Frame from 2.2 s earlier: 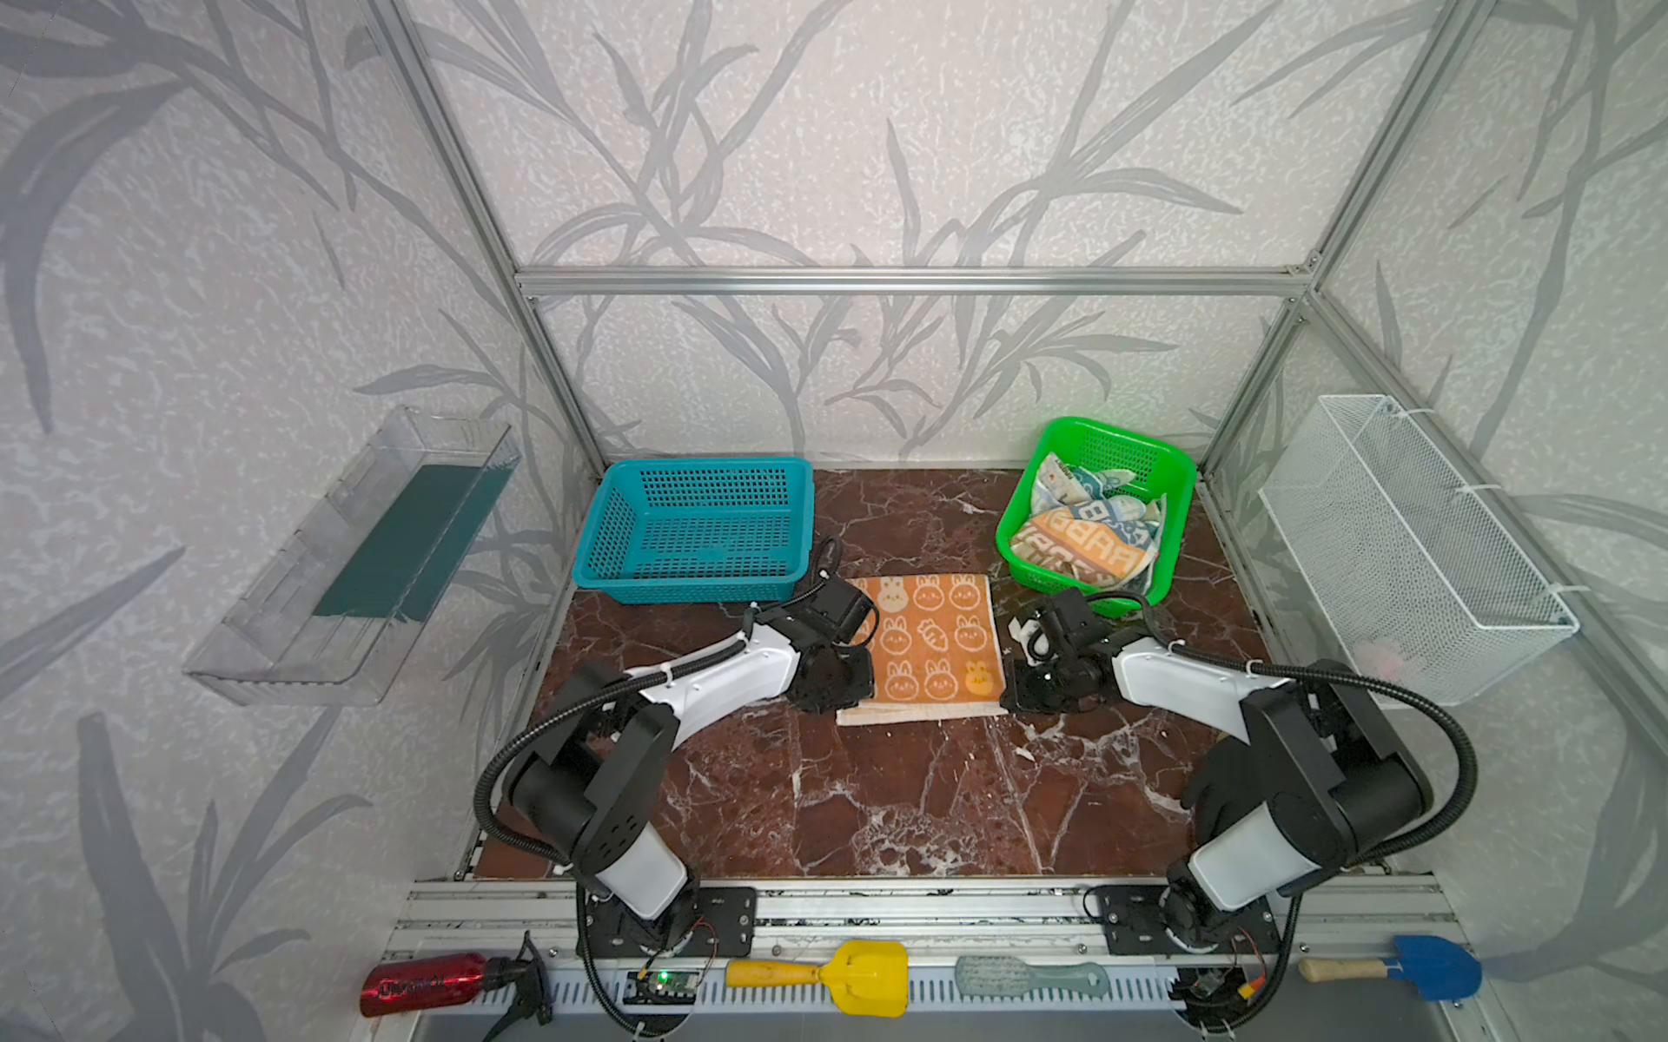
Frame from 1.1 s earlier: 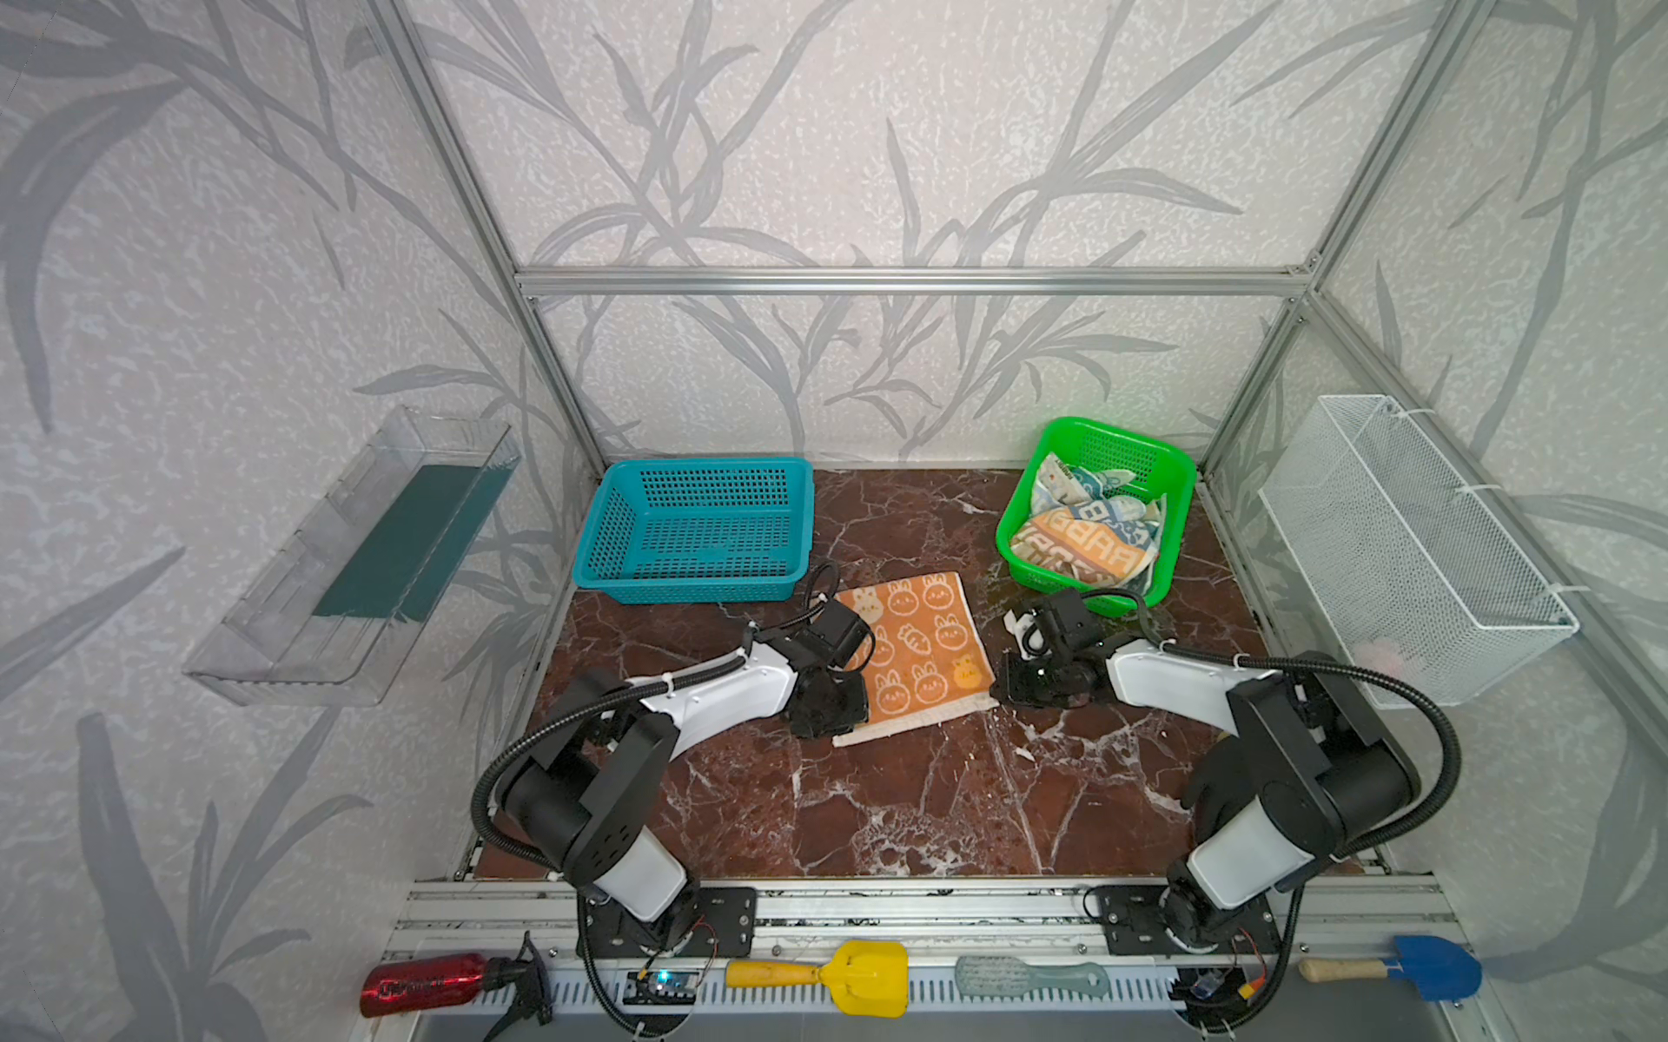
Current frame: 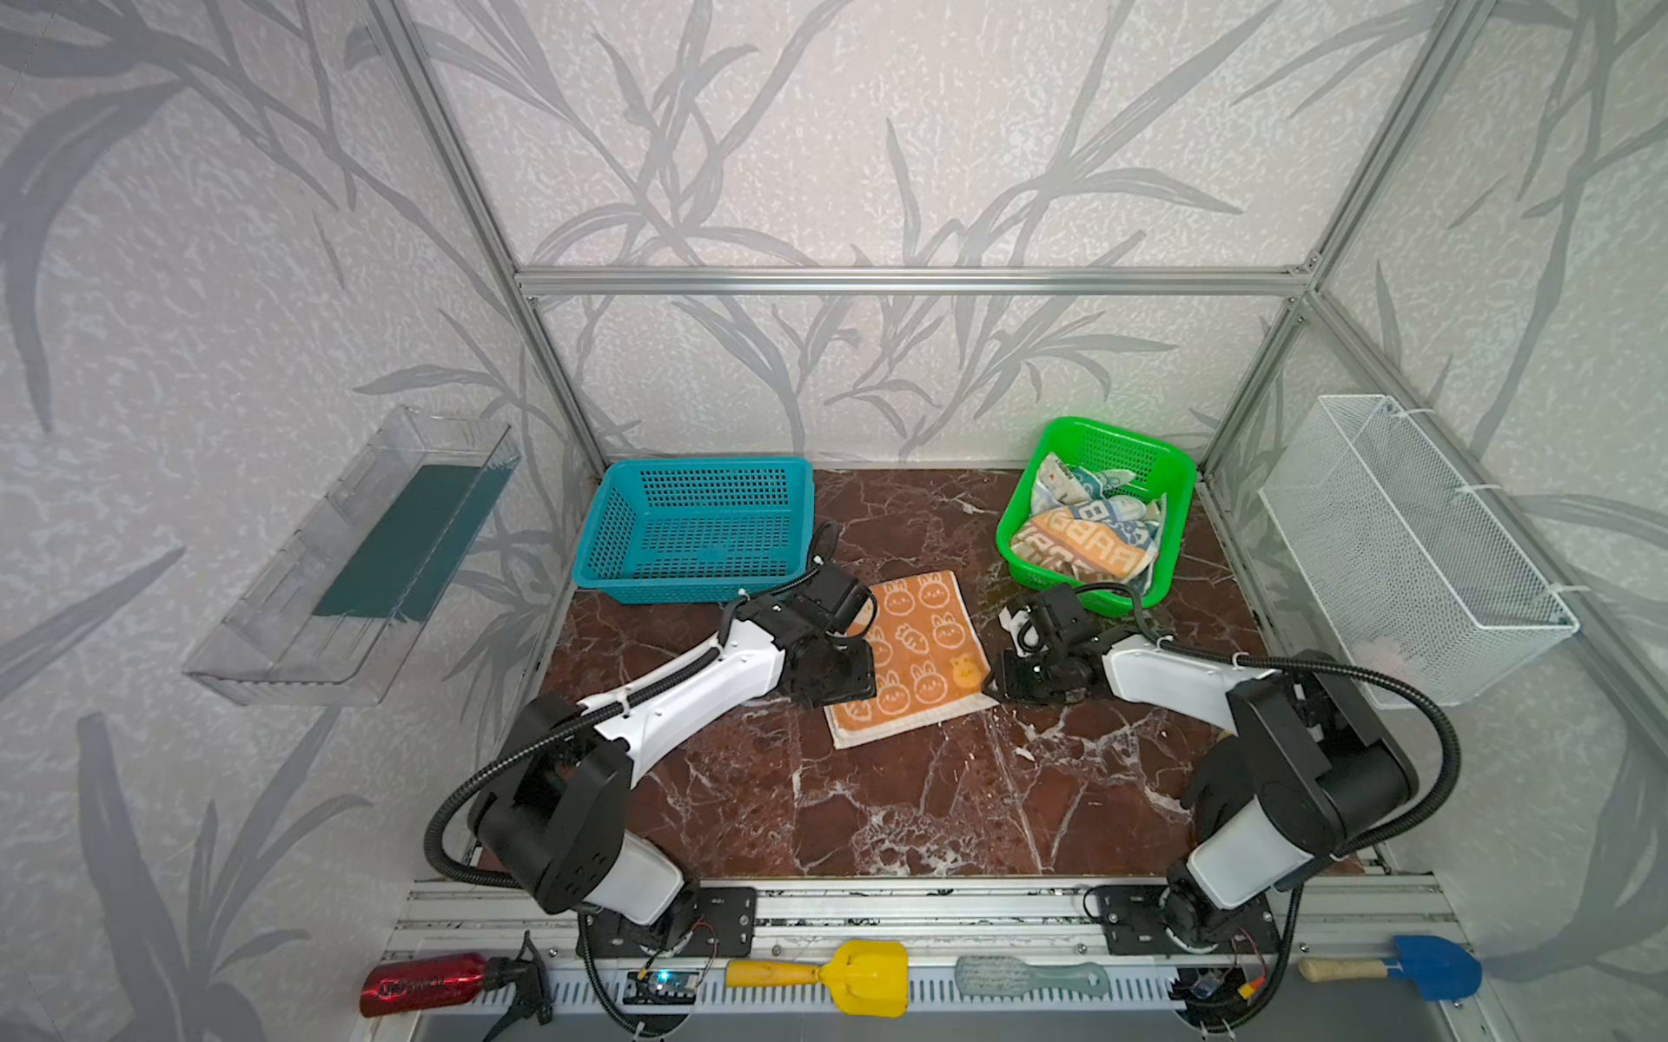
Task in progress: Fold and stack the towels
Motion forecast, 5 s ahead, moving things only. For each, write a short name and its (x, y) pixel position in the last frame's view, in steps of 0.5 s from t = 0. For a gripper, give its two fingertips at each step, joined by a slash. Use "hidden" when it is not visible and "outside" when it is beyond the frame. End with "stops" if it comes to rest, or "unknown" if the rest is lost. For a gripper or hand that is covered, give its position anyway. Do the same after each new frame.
orange rabbit-print towel: (907, 654) (909, 656) (910, 656) (914, 664) (912, 664) (912, 664) (912, 664) (917, 690) stops
robot's left gripper: (838, 697)/(875, 689) (847, 708)/(884, 698) (832, 718)/(871, 708) (816, 690)/(873, 682) (851, 615)/(909, 603) (843, 602)/(895, 579) (830, 614)/(883, 593) (838, 641)/(893, 622) (832, 627)/(889, 609) (823, 635)/(881, 620) (811, 639)/(871, 630)
robot's right gripper: (984, 689)/(1001, 691) (969, 667)/(1016, 671) (938, 681)/(986, 688) (949, 701)/(998, 706) (955, 587)/(1006, 592) (927, 580)/(972, 594) (918, 581)/(963, 595) (935, 621)/(981, 631) (961, 608)/(1008, 610) (972, 625)/(999, 626) (976, 623)/(986, 623)

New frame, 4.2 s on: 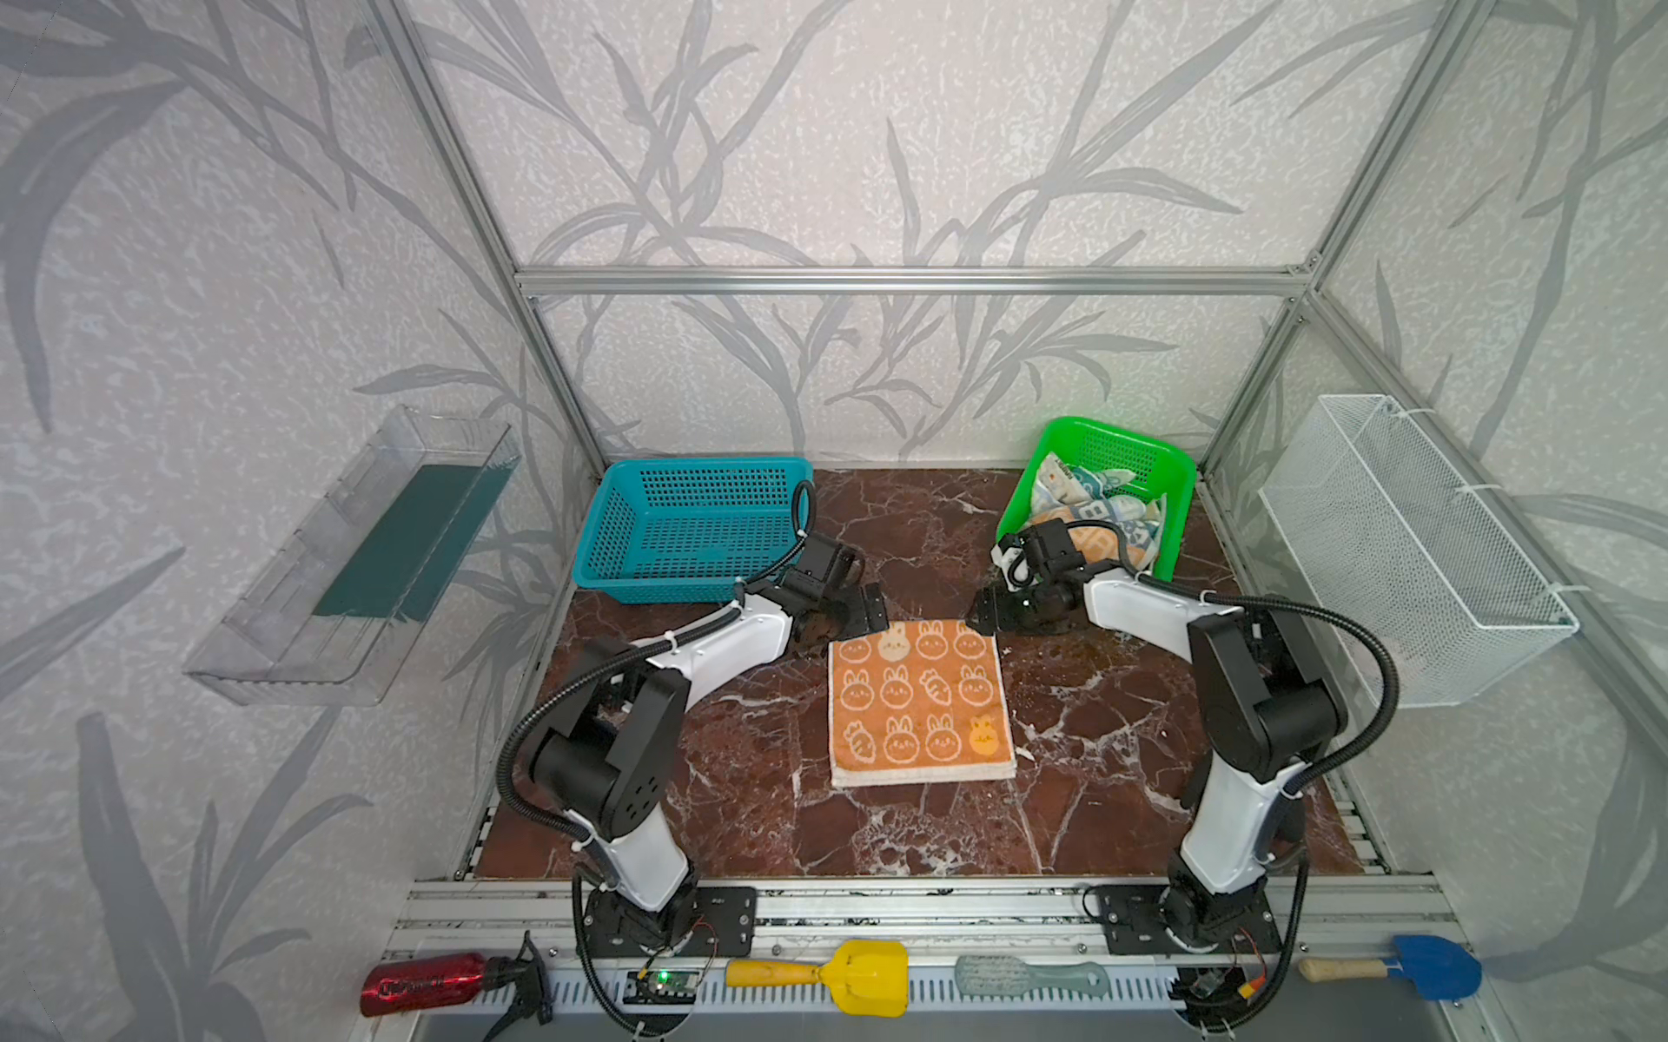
orange rabbit-print towel: (920, 701) (920, 701) (920, 701) (920, 701) (920, 701) (920, 700) (920, 698) (913, 667) (912, 680) (912, 690) (912, 672)
robot's left gripper: (827, 630)/(885, 614) (818, 637)/(877, 624) (816, 636)/(872, 629) (827, 631)/(864, 630) (825, 629)/(853, 628) (831, 629)/(843, 629) (835, 626)/(837, 626) (840, 583)/(843, 583) (828, 600)/(830, 600) (830, 669)/(833, 669) (833, 646)/(835, 646)
robot's right gripper: (967, 622)/(1006, 624) (973, 623)/(995, 624) (979, 624)/(984, 624) (980, 624)/(984, 624) (981, 625)/(984, 625) (981, 625)/(983, 625) (982, 621)/(985, 621) (982, 591)/(985, 591) (995, 617)/(998, 617) (997, 688)/(1000, 688) (983, 654)/(986, 654)

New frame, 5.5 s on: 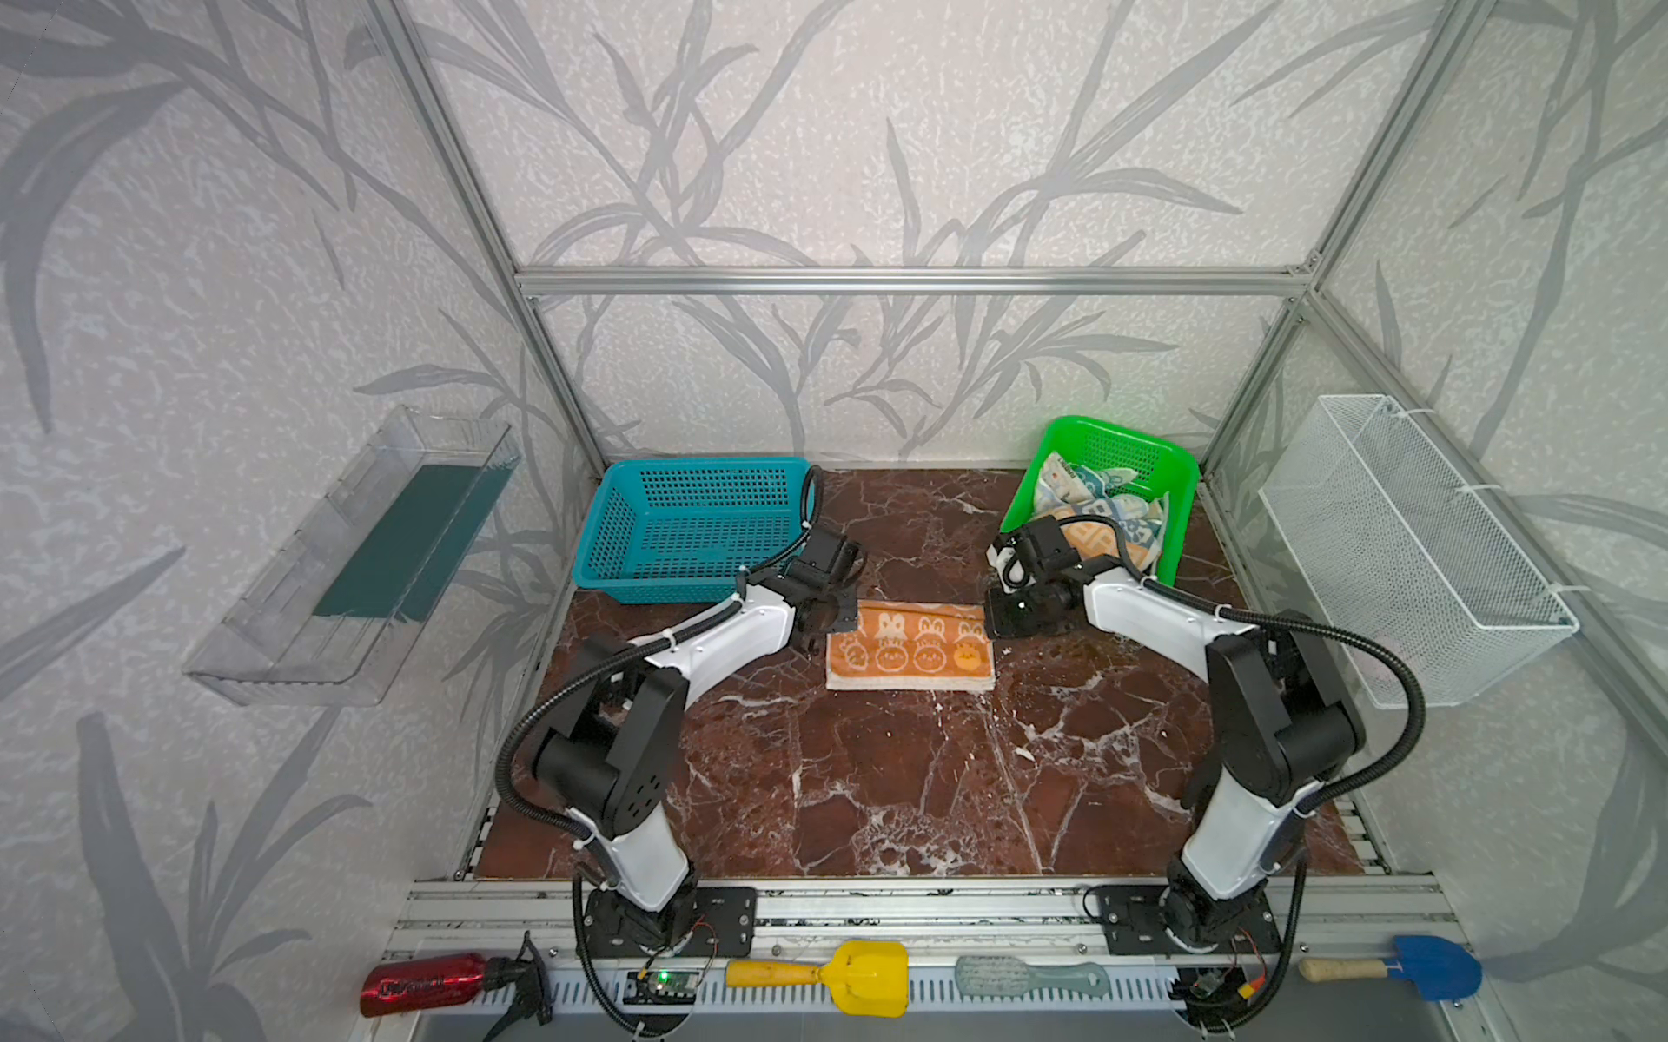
robot's left gripper: (828, 611)/(830, 610) (824, 650)/(826, 650) (825, 636)/(828, 636) (825, 647)/(827, 646) (808, 638)/(854, 632) (830, 643)/(881, 625) (816, 664)/(862, 647) (827, 665)/(845, 659) (821, 671)/(838, 666) (832, 664)/(835, 663) (832, 653)/(834, 652)
robot's right gripper: (987, 626)/(990, 625) (990, 660)/(992, 660) (989, 653)/(992, 653) (987, 679)/(990, 679) (973, 664)/(1009, 662) (955, 653)/(1001, 655) (973, 684)/(1009, 685) (984, 687)/(1001, 687) (987, 687)/(999, 687) (989, 683)/(995, 683) (999, 666)/(1002, 666)

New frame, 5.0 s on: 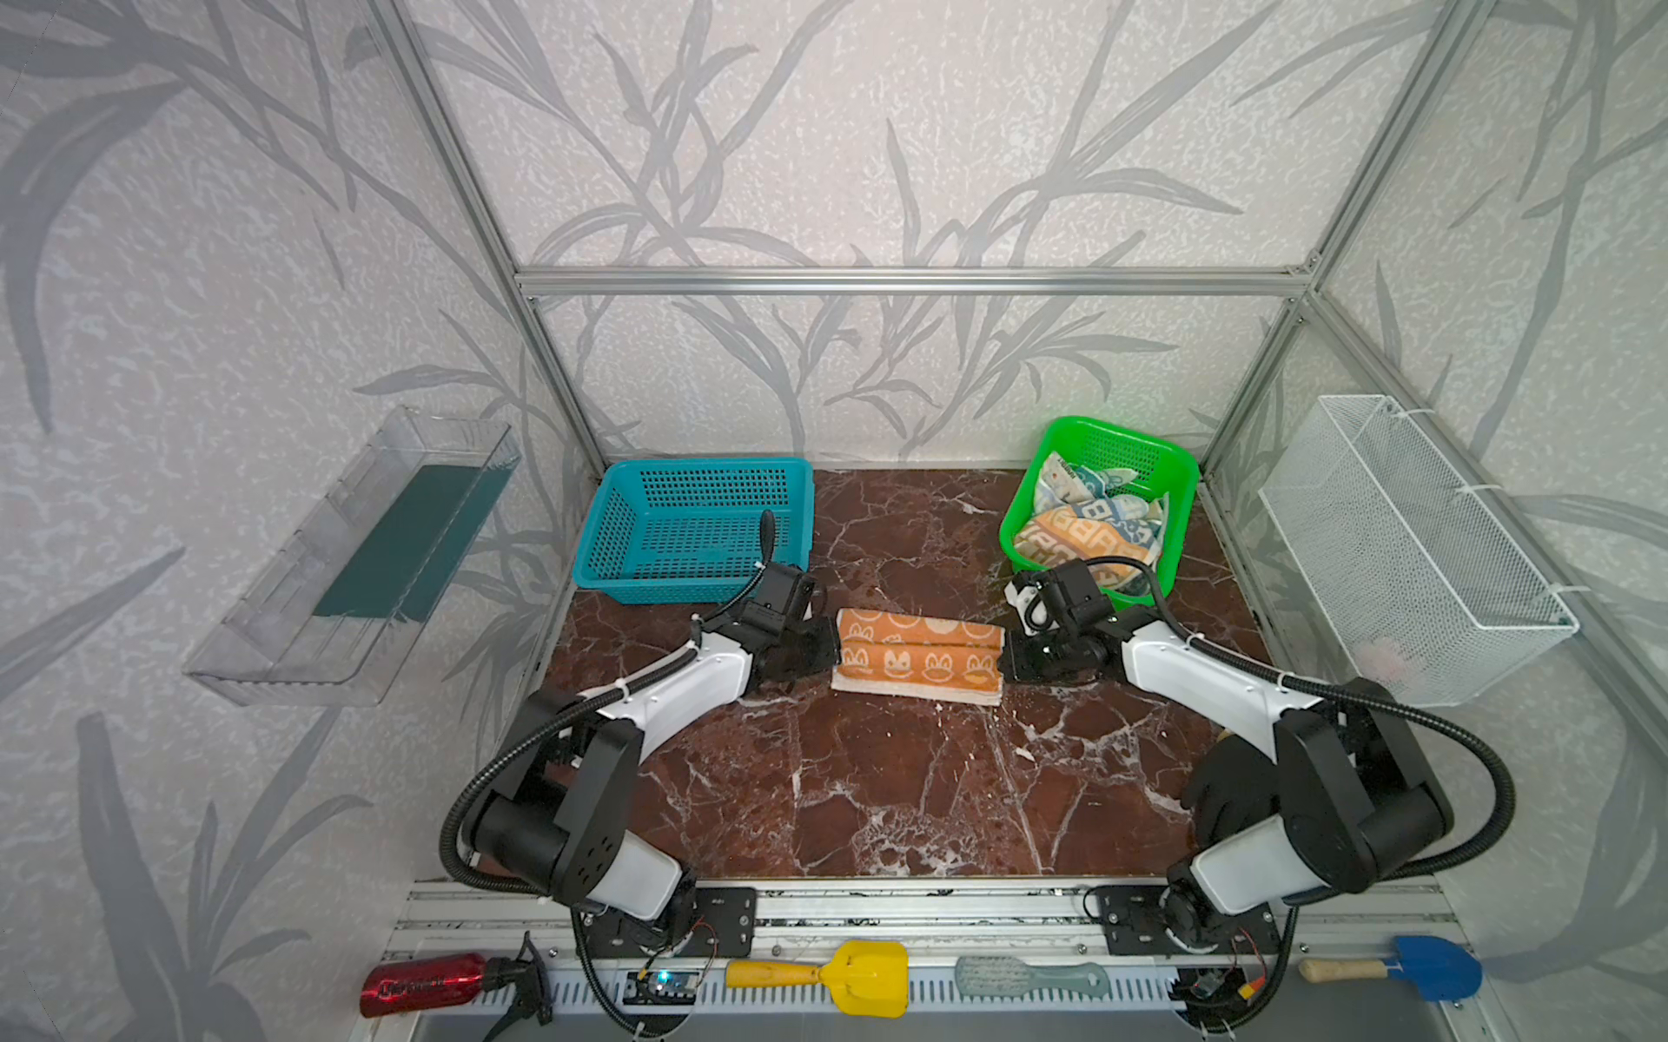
orange rabbit-print towel: (917, 656) (923, 656) (920, 656) (920, 660) (920, 664) (924, 664) (925, 664) (923, 664) (923, 663) (906, 626) (854, 559)
robot's left gripper: (832, 653)/(834, 652) (835, 668)/(837, 667) (814, 664)/(863, 648) (858, 652)/(901, 620) (854, 670)/(897, 640) (827, 648)/(883, 628) (822, 684)/(878, 670) (842, 676)/(887, 667) (864, 674)/(867, 674) (861, 610)/(865, 610) (837, 523)/(840, 524)
robot's right gripper: (999, 666)/(1002, 666) (1002, 687)/(1006, 687) (985, 679)/(1025, 679) (944, 657)/(987, 670) (948, 675)/(988, 691) (961, 650)/(1007, 656) (969, 661)/(1022, 665) (948, 661)/(998, 665) (939, 657)/(989, 662) (933, 652)/(983, 657) (903, 586)/(950, 592)

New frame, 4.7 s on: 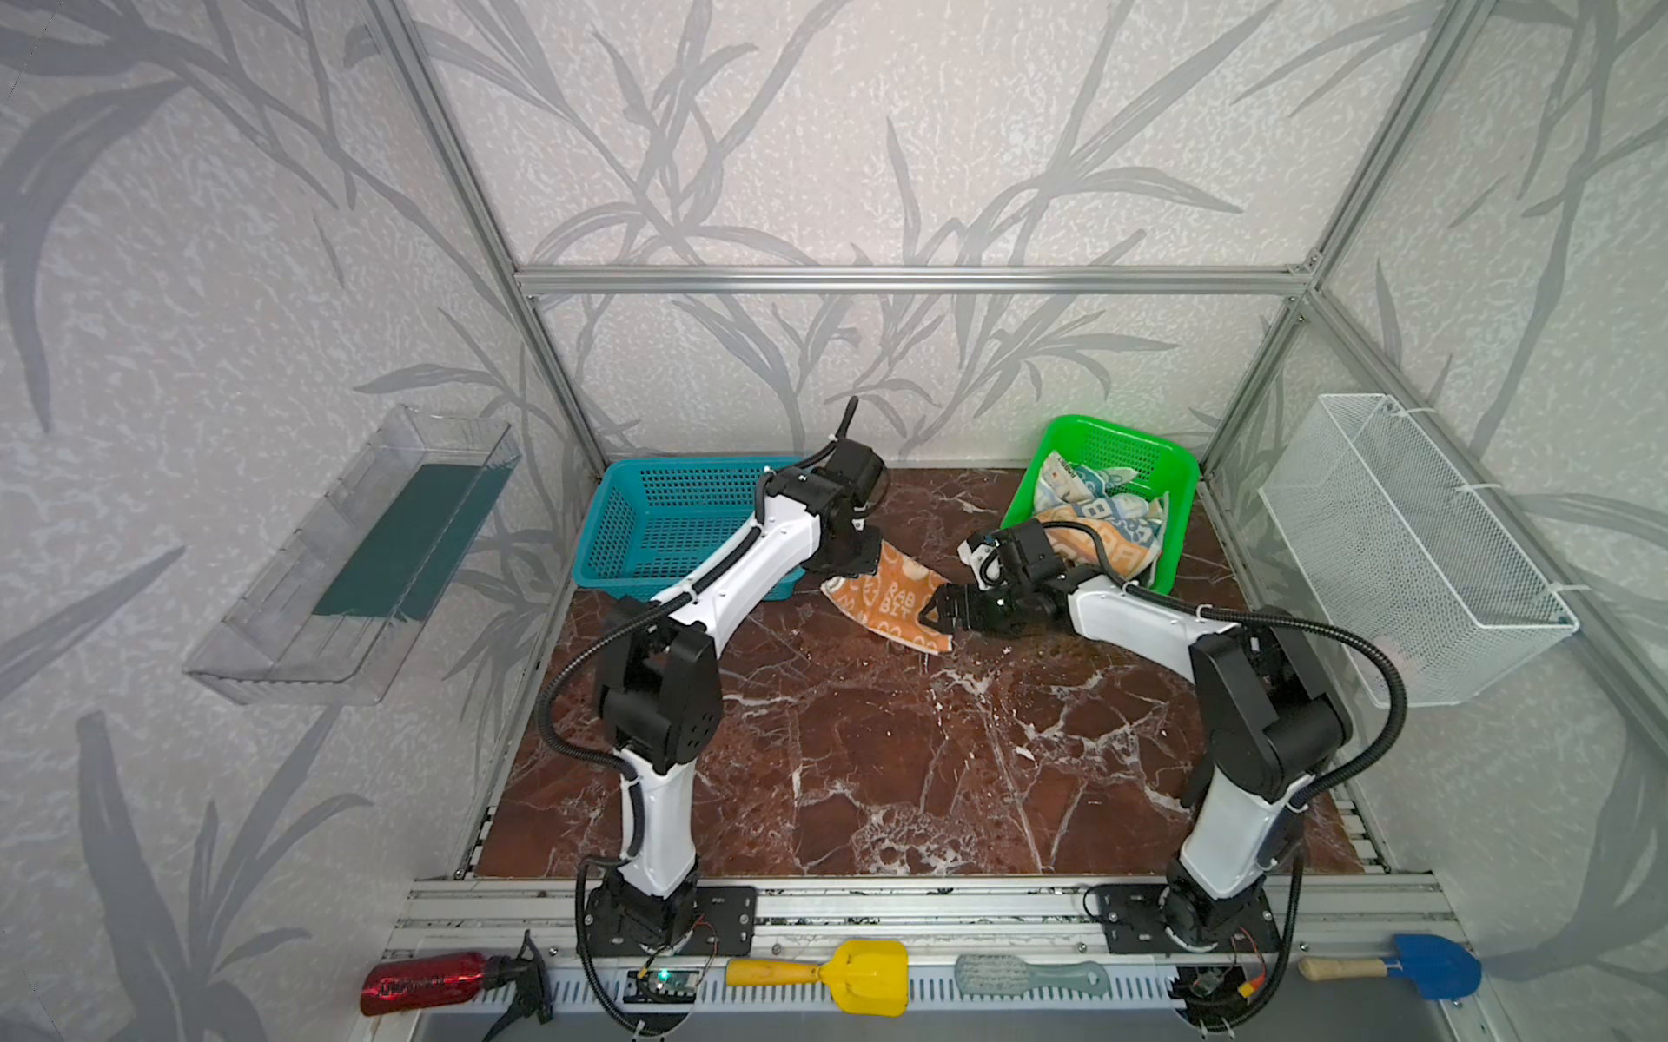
orange rabbit-print towel: (891, 597) (821, 526) (789, 502) (778, 502) (772, 508) (761, 521) (740, 540) (731, 544) (728, 544) stops
robot's left gripper: (852, 569)/(856, 569) (806, 492)/(810, 493) (756, 471)/(760, 471) (728, 482)/(732, 482) (708, 499)/(712, 500) (703, 515)/(707, 516) (697, 520)/(700, 522) (685, 521)/(688, 523) (661, 520)/(686, 535) (651, 467)/(707, 490) (828, 431)/(896, 450)
robot's right gripper: (920, 620)/(968, 626) (899, 581)/(945, 587) (891, 585)/(937, 591) (865, 561)/(911, 562) (854, 542)/(901, 542) (852, 549)/(899, 548) (854, 559)/(902, 559) (857, 563)/(904, 563) (857, 562)/(904, 561) (887, 542)/(937, 540) (1037, 500)/(1101, 508)

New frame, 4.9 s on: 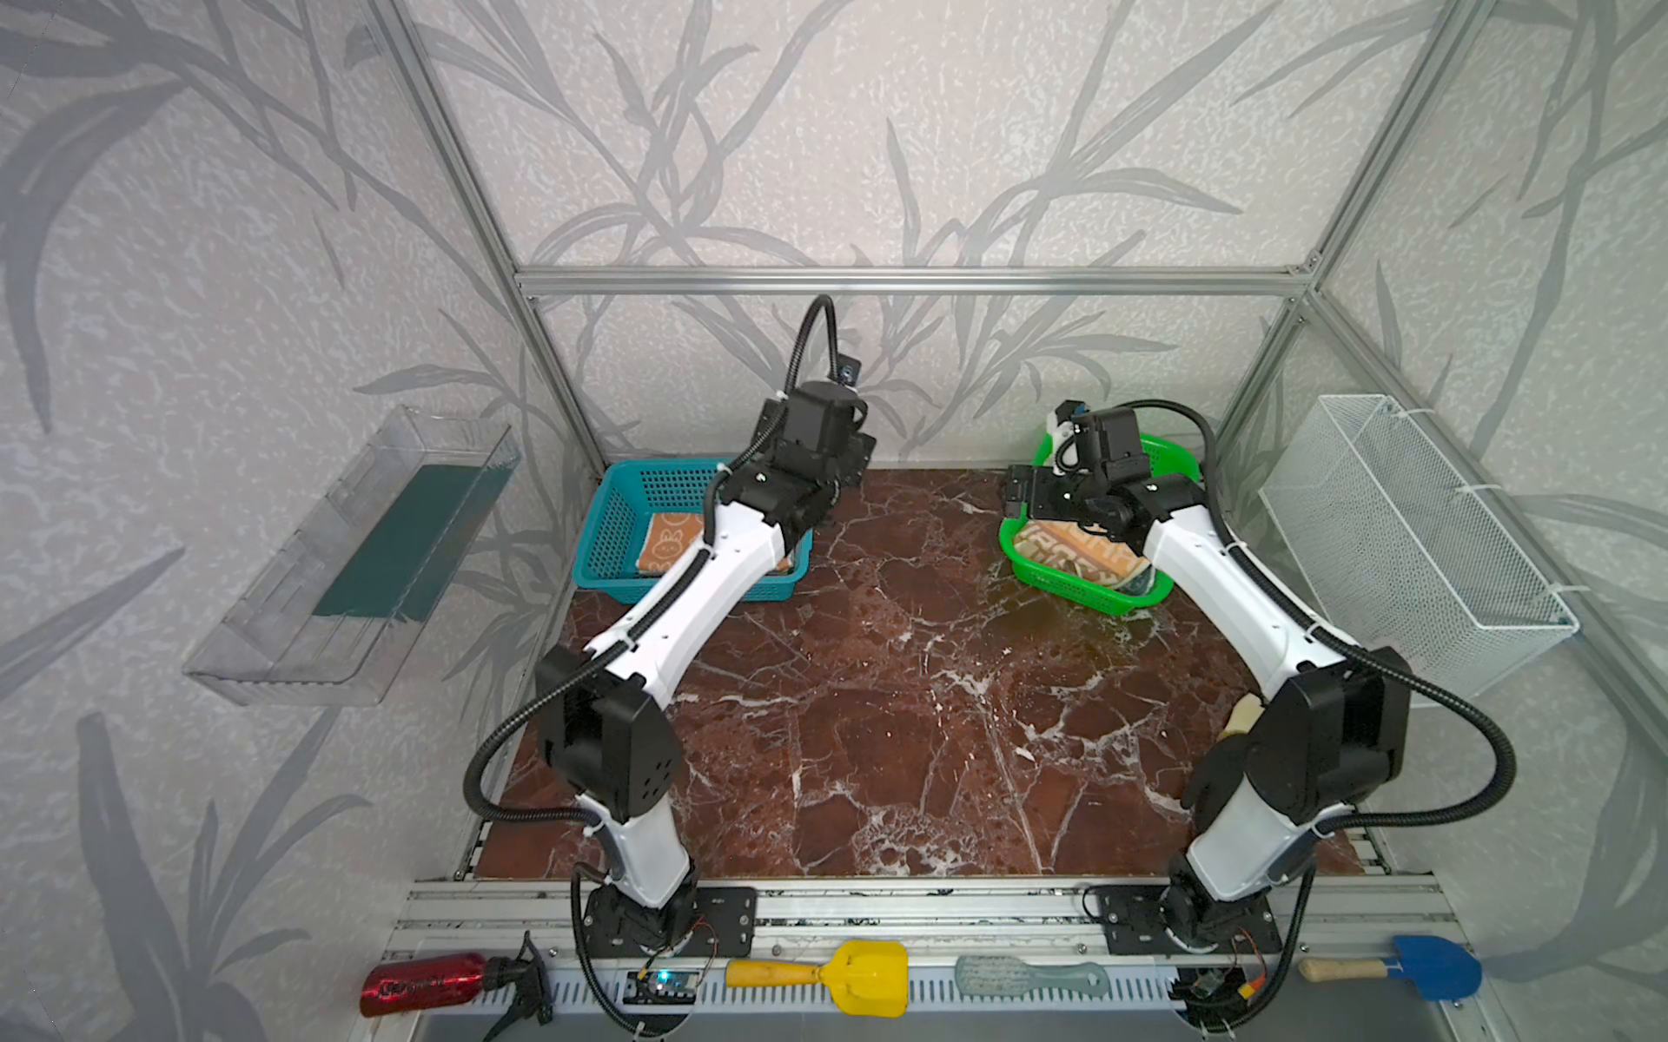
multicoloured lettered towel: (1087, 531) (1087, 531) (1087, 531) (1080, 531) (1039, 524) (967, 563) (948, 591) stops
robot's left gripper: (778, 415)/(846, 438) (947, 494)/(1007, 513) (985, 520)/(1040, 558) (950, 523)/(1004, 560) (861, 515)/(929, 529) (710, 567)/(786, 550) (733, 641)/(800, 619) (763, 670)/(826, 649) (766, 679)/(829, 659) (765, 696)/(827, 675) (781, 725)/(832, 711)
robot's right gripper: (998, 490)/(1060, 493) (1089, 542)/(1153, 556) (1081, 561)/(1118, 572) (1100, 541)/(1103, 542) (989, 482)/(992, 482) (872, 505)/(875, 503) (845, 636)/(873, 631) (900, 662)/(934, 656) (905, 701)/(934, 695) (897, 691)/(911, 689) (906, 685)/(909, 684)

